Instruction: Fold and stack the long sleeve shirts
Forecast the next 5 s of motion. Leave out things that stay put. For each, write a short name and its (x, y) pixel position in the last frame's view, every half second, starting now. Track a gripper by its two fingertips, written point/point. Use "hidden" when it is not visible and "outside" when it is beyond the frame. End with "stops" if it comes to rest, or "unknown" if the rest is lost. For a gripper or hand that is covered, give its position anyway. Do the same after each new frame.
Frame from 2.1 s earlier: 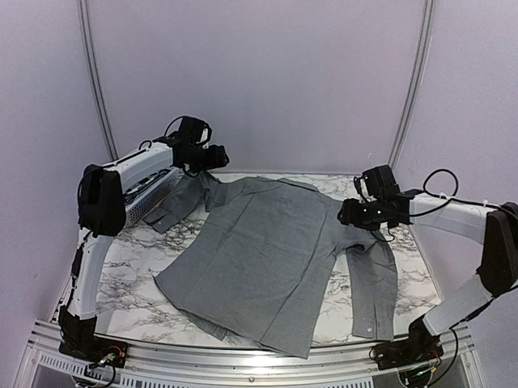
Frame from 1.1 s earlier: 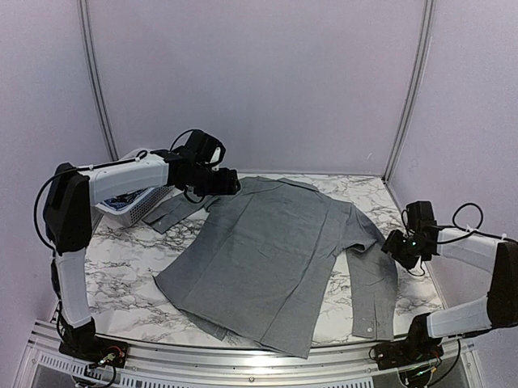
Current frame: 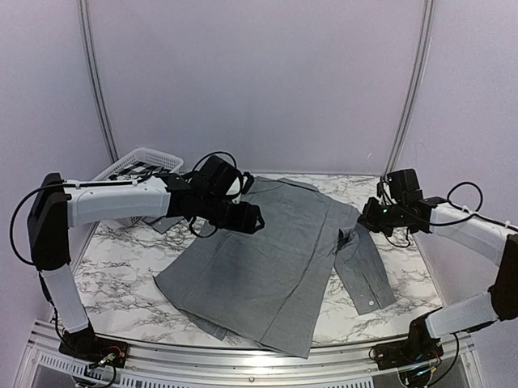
robot's left gripper: (243, 223)/(264, 226) (269, 265)/(289, 277) (270, 269)/(291, 280) (270, 267)/(290, 278) (270, 266)/(291, 278) (265, 275)/(285, 287) (285, 310)/(299, 323) (308, 339)/(318, 349) (301, 338)/(307, 344) (303, 334)/(305, 337) (301, 334)/(308, 342)
robot's right gripper: (358, 219)/(358, 219) (345, 228)/(361, 234) (362, 242)/(386, 251) (363, 272)/(381, 278) (359, 294)/(379, 298) (362, 291)/(365, 291) (353, 261)/(353, 261) (351, 235)/(351, 235) (353, 232)/(353, 232) (351, 223)/(351, 223) (352, 222)/(352, 222)

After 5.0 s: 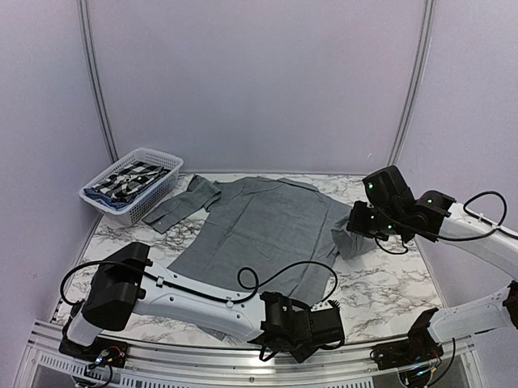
grey long sleeve shirt: (261, 251) (261, 251) (263, 250) (264, 248) (264, 248) (264, 248) (263, 247) (262, 244) (261, 240) (256, 237) (255, 237)
robot's left gripper: (301, 333)/(308, 342) (305, 335)/(310, 342) (307, 329)/(307, 329) (306, 313)/(315, 324) (309, 325)/(319, 339) (307, 326)/(315, 337) (309, 327)/(309, 327) (297, 294)/(297, 294) (266, 280)/(266, 280) (248, 284)/(248, 284) (248, 288)/(256, 289)
robot's right gripper: (352, 222)/(352, 222) (351, 222)/(351, 222) (351, 208)/(351, 208) (336, 173)/(336, 173) (339, 181)/(339, 181) (340, 182)/(340, 182) (340, 184)/(340, 184) (330, 156)/(330, 156) (294, 123)/(294, 123) (274, 110)/(274, 110) (269, 114)/(269, 114)

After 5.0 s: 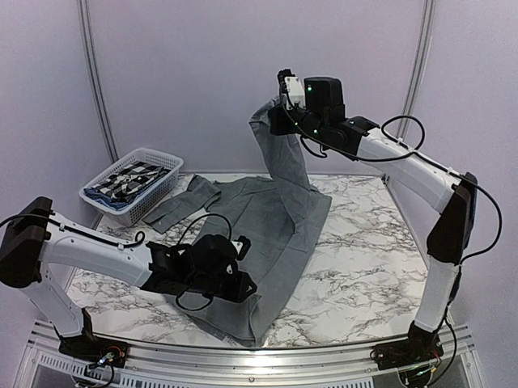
robot's left gripper: (249, 287)/(256, 289) (250, 296)/(258, 299) (259, 322)/(263, 324) (272, 319)/(276, 321) (293, 305)/(297, 307) (291, 289)/(297, 292) (271, 260)/(279, 262) (262, 264)/(270, 265) stops
robot's right gripper: (269, 114)/(269, 114) (268, 130)/(268, 130) (287, 173)/(287, 173) (310, 231)/(310, 231) (319, 225)/(319, 225) (319, 213)/(319, 213) (305, 210)/(305, 210) (293, 243)/(302, 244) (306, 238)/(319, 237) (311, 253)/(318, 251) (316, 259)/(318, 259)

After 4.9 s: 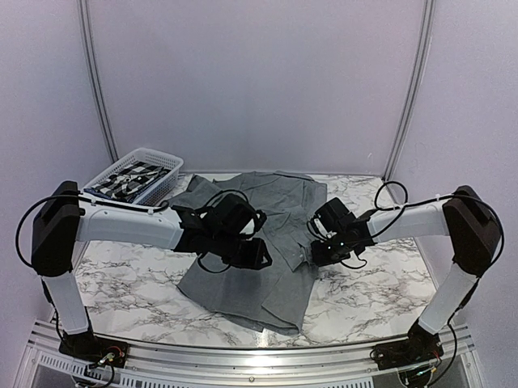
robot's left gripper: (263, 262)/(270, 263) (269, 266)/(277, 266) (274, 266)/(285, 267) (275, 268)/(286, 267) (271, 257)/(284, 254) (280, 243)/(299, 242) (270, 253)/(290, 248) (271, 242)/(285, 239) (277, 239)/(279, 238) (280, 236)/(280, 236) (276, 265)/(276, 265)
robot's right gripper: (314, 259)/(319, 258) (315, 250)/(315, 250) (308, 239)/(308, 239) (303, 219)/(303, 219) (294, 217)/(294, 217) (289, 214)/(289, 214) (286, 207)/(286, 207) (286, 207)/(286, 207) (287, 207)/(287, 207) (301, 221)/(301, 221) (302, 256)/(302, 256)

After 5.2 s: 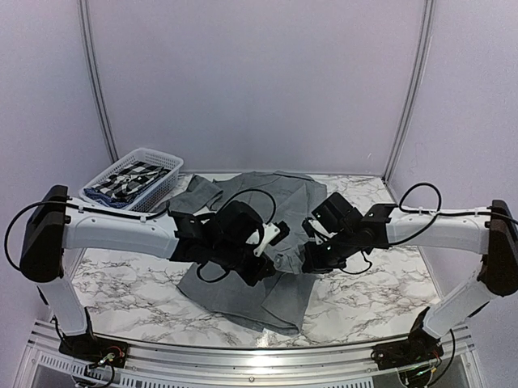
grey long sleeve shirt: (254, 245) (254, 245) (254, 245) (254, 245) (254, 245) (254, 245) (254, 245) (258, 244) (273, 243) (281, 244) (282, 245)
robot's left gripper: (274, 273)/(274, 273) (269, 285)/(269, 285) (269, 293)/(269, 293) (269, 294)/(269, 294) (261, 289)/(271, 300) (241, 258)/(254, 263) (208, 254)/(220, 256) (206, 262)/(217, 263) (232, 271)/(243, 273) (239, 280)/(251, 282) (209, 251)/(222, 251)
robot's right gripper: (304, 269)/(304, 269) (302, 280)/(302, 280) (303, 290)/(303, 290) (303, 295)/(303, 295) (306, 277)/(320, 276) (320, 206)/(327, 209) (297, 218)/(301, 221) (303, 224)/(306, 227) (320, 214)/(324, 217) (328, 212)/(333, 215) (295, 212)/(301, 212)

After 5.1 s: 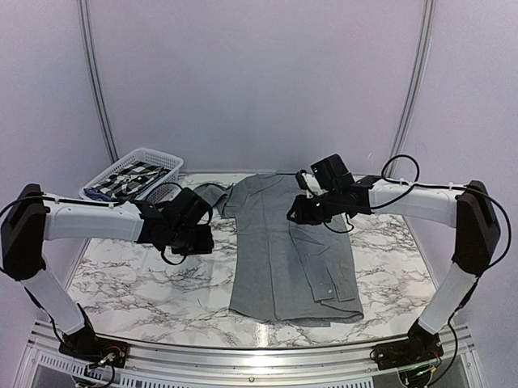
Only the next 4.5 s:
robot's left gripper: (200, 245)/(212, 244) (144, 214)/(156, 210) (149, 222)/(161, 218) (153, 227)/(165, 223) (155, 233)/(168, 230) (162, 230)/(162, 230) (164, 191)/(164, 191) (166, 181)/(166, 181) stops
robot's right gripper: (288, 217)/(294, 217) (267, 239)/(274, 238) (265, 240)/(271, 239) (265, 239)/(272, 238) (266, 240)/(273, 239) (270, 241)/(276, 239) (262, 234)/(269, 232) (233, 303)/(238, 300) (222, 306)/(229, 302) (227, 311)/(233, 307)

